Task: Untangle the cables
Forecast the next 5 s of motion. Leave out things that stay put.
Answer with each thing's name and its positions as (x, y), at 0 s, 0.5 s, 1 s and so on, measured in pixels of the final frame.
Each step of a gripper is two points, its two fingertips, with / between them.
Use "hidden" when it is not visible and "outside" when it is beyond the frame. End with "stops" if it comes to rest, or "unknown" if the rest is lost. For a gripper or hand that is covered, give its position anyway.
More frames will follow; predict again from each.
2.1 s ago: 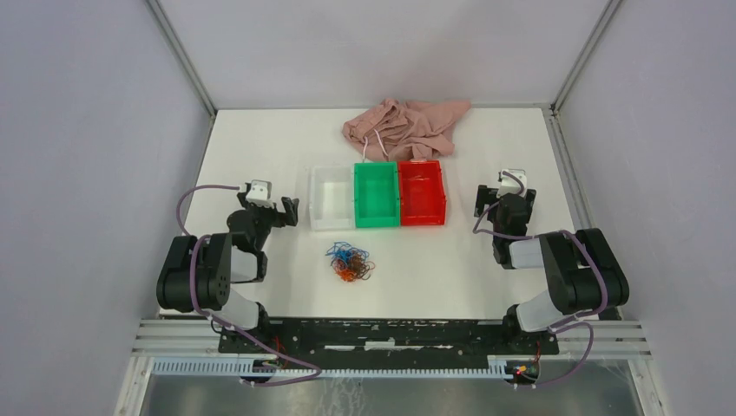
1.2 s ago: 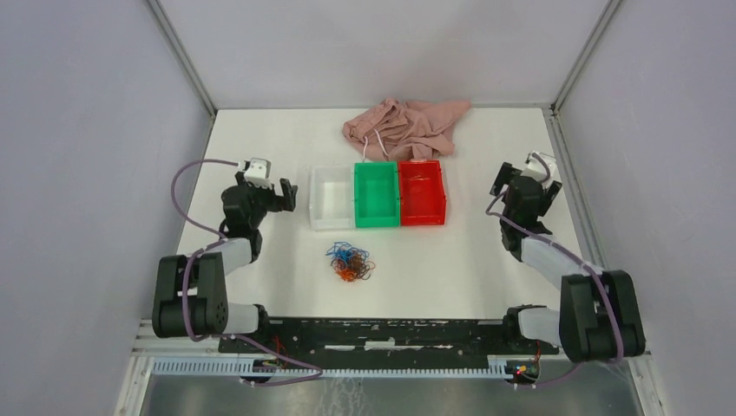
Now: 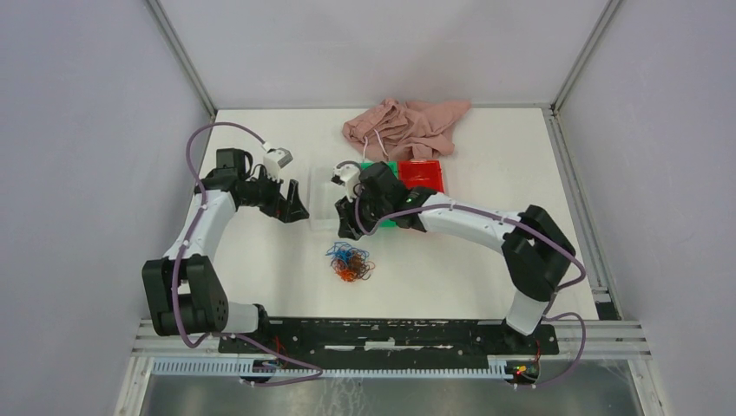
blue cable: (344, 252) (344, 252) (346, 251) (341, 254) (330, 260) (328, 259) (324, 256) (321, 253) (323, 241) (319, 237) (317, 233)
blue cable: (348, 253) (348, 253) (350, 253) (344, 258) (333, 264) (330, 264) (326, 263) (321, 264) (324, 257) (320, 258) (319, 260)
blue cable: (347, 256) (347, 256) (351, 256) (346, 261) (335, 269) (334, 270) (330, 270) (321, 273) (325, 266) (320, 267) (319, 269)
orange cable: (352, 270) (352, 270) (350, 269) (344, 268) (334, 268) (331, 268) (327, 267) (332, 269) (336, 261) (332, 262) (330, 263)
black cable: (355, 265) (355, 265) (357, 267) (351, 270) (337, 273) (332, 272) (327, 270) (326, 271) (327, 264) stops
robot's left gripper: (289, 204)/(308, 215) (288, 204)/(307, 215) (286, 202)/(306, 215) (295, 217)/(311, 240) (311, 212)/(324, 242) (312, 212)/(325, 236) (322, 221)/(330, 234) (335, 224)/(335, 224) (335, 209)/(335, 209) (333, 206)/(333, 206) (330, 197)/(330, 197)
robot's right gripper: (340, 233)/(348, 225) (340, 245)/(347, 236) (341, 240)/(341, 240) (334, 235)/(334, 235) (324, 241)/(324, 241) (317, 238)/(317, 238) (312, 234)/(312, 234) (315, 233)/(317, 230) (342, 217)/(352, 210) (318, 225)/(328, 217) (306, 226)/(321, 218)

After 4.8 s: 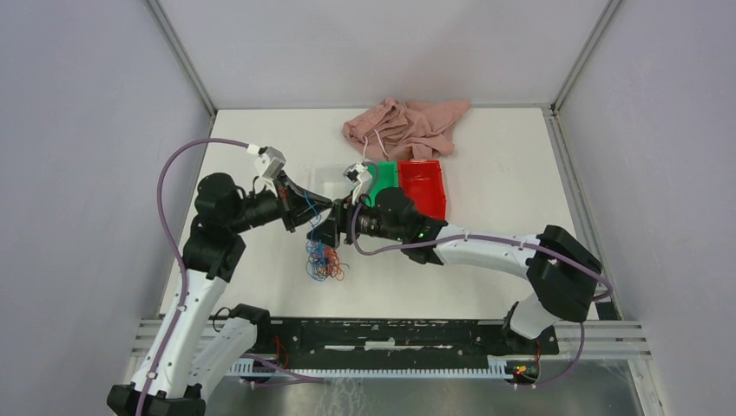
blue cable: (316, 236) (317, 229) (312, 193) (315, 209) (319, 221) (321, 218) (326, 216) (393, 176) (427, 196) (426, 198) (423, 192)
blue cable: (317, 259) (321, 263) (331, 252) (336, 250) (340, 249) stops
blue cable: (317, 268) (322, 272) (329, 267) (336, 261) (342, 256) stops
robot's left gripper: (333, 202)/(333, 202) (330, 191)/(330, 191) (320, 150)/(320, 150) (321, 175)/(321, 175) (324, 195)/(324, 195) (324, 196)/(324, 196) (318, 184)/(326, 194) (307, 187)/(328, 209) stops
robot's right gripper: (308, 233)/(321, 224) (302, 223)/(317, 215) (322, 243)/(335, 238) (329, 215)/(352, 200) (344, 239)/(357, 210) (303, 238)/(310, 212) (297, 212)/(297, 212) (376, 171)/(376, 171) (428, 180)/(429, 180) (416, 174)/(435, 171) (366, 208)/(383, 199)

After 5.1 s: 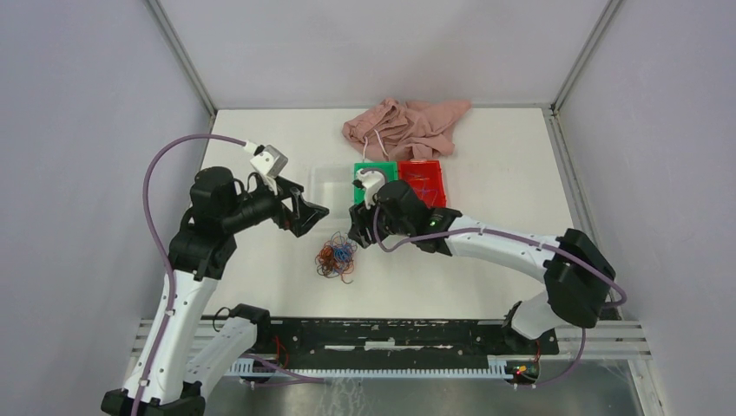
blue cable: (343, 248) (342, 251) (342, 251) (342, 251) (342, 253) (338, 254) (326, 256) (329, 252) (335, 252) (333, 250) (328, 244)
blue cable: (342, 256) (342, 256) (342, 256) (342, 256) (342, 256) (339, 259) (326, 271) (330, 269) (343, 267) stops
robot's left gripper: (305, 188)/(328, 209) (299, 191)/(324, 211) (299, 194)/(323, 215) (299, 196)/(323, 217) (299, 196)/(323, 218) (300, 201)/(323, 225) (302, 216)/(321, 244) (307, 228)/(320, 251) (314, 221)/(328, 244) (315, 213)/(324, 226) (322, 220)/(325, 223)
robot's right gripper: (351, 233)/(364, 222) (335, 248)/(346, 241) (330, 239)/(340, 235) (329, 236)/(337, 233) (328, 238)/(336, 235) (329, 234)/(329, 234) (319, 223)/(319, 223) (313, 223)/(313, 223) (305, 211)/(305, 211) (300, 200)/(300, 200) (298, 193)/(298, 193)

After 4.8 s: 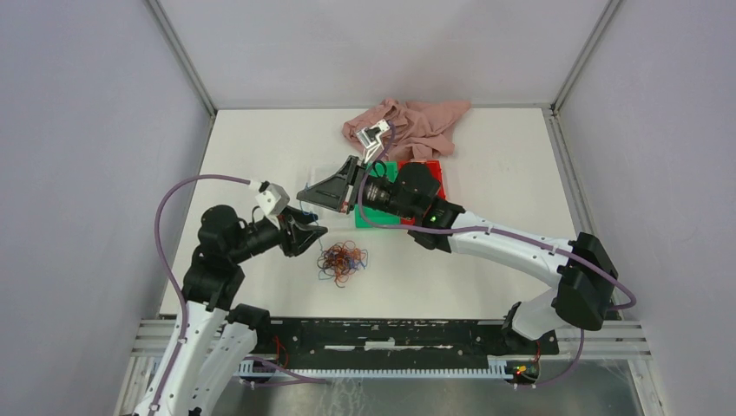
blue cable: (330, 247) (324, 239) (314, 231) (303, 224) (295, 210) (280, 185) (267, 176) (284, 188) (289, 200) (288, 203) (299, 201)
blue cable: (343, 267) (345, 265) (345, 272) (346, 278) (338, 277) (339, 279) (339, 280) stops
black cable: (337, 263) (339, 261) (336, 265) (334, 268) (329, 265) (327, 266) (325, 267) (319, 267) stops
robot's left gripper: (318, 216)/(327, 227) (326, 221)/(326, 221) (323, 209)/(323, 209) (323, 203)/(323, 203) (320, 189)/(320, 189) (307, 154)/(307, 154) (282, 117)/(282, 117) (296, 147)/(296, 147) (303, 158)/(303, 158) (304, 159)/(304, 159) (312, 178)/(313, 180)
robot's right gripper: (298, 195)/(298, 195) (299, 195)/(300, 195) (339, 233)/(347, 222) (323, 258)/(329, 241) (304, 243)/(309, 235) (313, 248)/(321, 240) (319, 252)/(331, 242) (332, 231)/(348, 205) (327, 232)/(337, 200) (319, 216)/(321, 211) (329, 186)/(329, 186)

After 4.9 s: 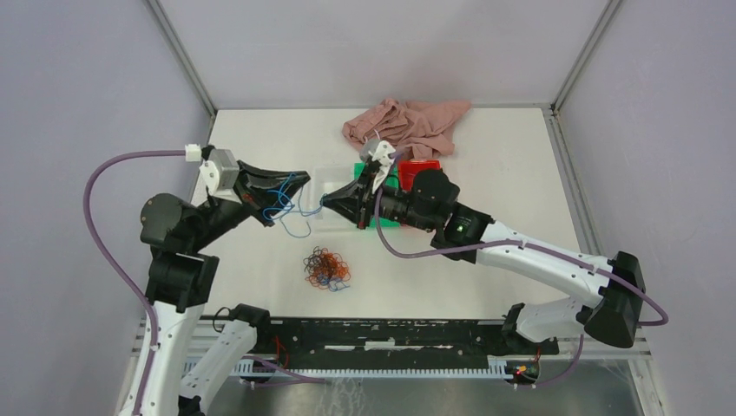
blue cable: (292, 207) (342, 166) (392, 170) (421, 178) (419, 187) stops
orange cable: (330, 268) (330, 268) (330, 268) (330, 268) (330, 268) (330, 268) (330, 268) (330, 268) (329, 268) (328, 269) (338, 281)
black cable: (319, 267) (319, 267) (319, 267) (319, 267) (319, 267) (319, 267) (319, 267) (319, 267) (318, 267) (317, 267) (329, 284)
robot's left gripper: (309, 172)/(309, 172) (310, 196)/(328, 220) (306, 204)/(324, 231) (304, 202)/(323, 230) (301, 200)/(322, 228) (300, 200)/(321, 228) (301, 199)/(321, 228) (297, 208)/(317, 237) (296, 217)/(314, 246) (295, 217)/(314, 246) (299, 222)/(314, 255)
robot's right gripper: (322, 197)/(322, 197) (371, 157)/(371, 157) (430, 150)/(430, 150) (438, 160)/(438, 160) (424, 173)/(424, 173) (424, 190)/(424, 190) (407, 175)/(426, 169) (366, 213)/(378, 205) (339, 283)/(347, 270) (338, 284)/(340, 282) (341, 267)/(341, 267)

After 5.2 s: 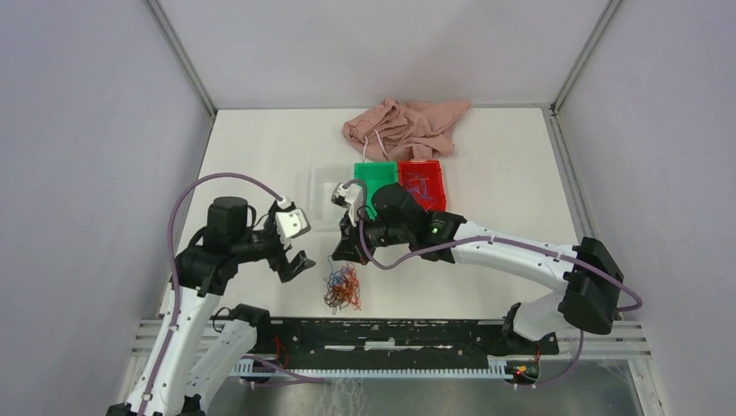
blue cable: (338, 277) (315, 261) (311, 245) (314, 226) (312, 217) (314, 218) (315, 227) (317, 234) (342, 184) (393, 176) (430, 175)
orange cable: (344, 288) (322, 272) (319, 275) (321, 281) stops
black cable: (337, 294) (314, 278) (309, 283) (310, 293) stops
robot's left gripper: (301, 228)/(315, 261) (310, 233)/(321, 262) (315, 243)/(316, 245) (316, 219)/(316, 219) (317, 206)/(317, 206) (318, 207)/(318, 207) (320, 214)/(320, 214) (321, 217)/(321, 217) (310, 205)/(327, 238) (305, 213)/(323, 240) (302, 229)/(318, 257)
robot's right gripper: (333, 255)/(333, 255) (314, 243)/(314, 243) (309, 245)/(309, 245) (324, 251)/(331, 237) (307, 239)/(316, 224) (335, 239)/(344, 223) (322, 219)/(327, 199) (307, 220)/(307, 211) (353, 165)/(353, 165) (412, 164)/(412, 164) (445, 159)/(445, 159)

